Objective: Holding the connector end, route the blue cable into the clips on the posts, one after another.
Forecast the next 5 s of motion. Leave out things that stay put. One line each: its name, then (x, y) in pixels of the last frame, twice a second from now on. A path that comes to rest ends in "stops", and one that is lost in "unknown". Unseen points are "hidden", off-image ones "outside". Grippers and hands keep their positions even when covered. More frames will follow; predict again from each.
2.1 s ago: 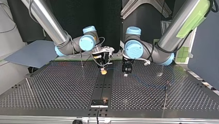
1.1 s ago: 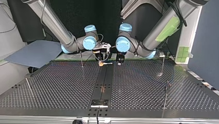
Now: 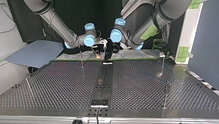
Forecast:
blue cable: (143, 70) (142, 67) (141, 66) (140, 64) (138, 63) (136, 62) (133, 62) (132, 65) (131, 66) stops
robot's left gripper: (113, 54) (112, 50) (111, 46) (108, 41) (107, 38) (100, 37) (97, 39) (90, 43) (89, 45) (88, 46) (88, 47)
robot's right gripper: (98, 55) (97, 52) (95, 48) (92, 45) (88, 43) (83, 42) (79, 42) (76, 44) (74, 45) (69, 47) (74, 45)

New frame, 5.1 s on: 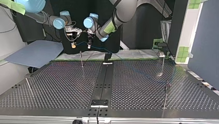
blue cable: (131, 67) (131, 67) (130, 67) (130, 68) (130, 68) (129, 69) (129, 69) (129, 69) (129, 69) stops
robot's left gripper: (88, 47) (89, 48) (87, 49) (86, 51) (84, 50) (85, 51) (86, 52) (83, 52) (85, 53) (86, 54) (86, 55)
robot's right gripper: (74, 45) (73, 47) (69, 47) (71, 45) (67, 46) (67, 46) (66, 49) (67, 49) (66, 50) (64, 52) (63, 54)

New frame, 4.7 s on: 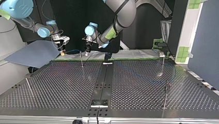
robot's left gripper: (86, 54) (87, 55) (86, 58) (86, 58) (88, 62) (89, 64) (90, 63) (90, 63) (91, 60) (86, 60) (82, 57)
robot's right gripper: (64, 53) (63, 55) (64, 57) (62, 58) stops

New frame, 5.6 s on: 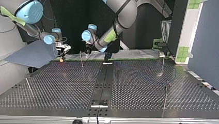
robot's left gripper: (87, 55) (85, 54) (84, 51) (82, 50) (83, 49) (83, 48) (83, 48) (82, 47) (78, 47) (76, 48) (80, 47)

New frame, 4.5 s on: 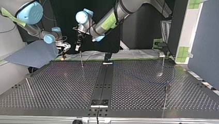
robot's left gripper: (76, 48) (80, 47) (86, 45) (89, 43) (88, 42) (94, 41) (102, 42) (107, 34) (113, 29) (116, 26) (116, 26)

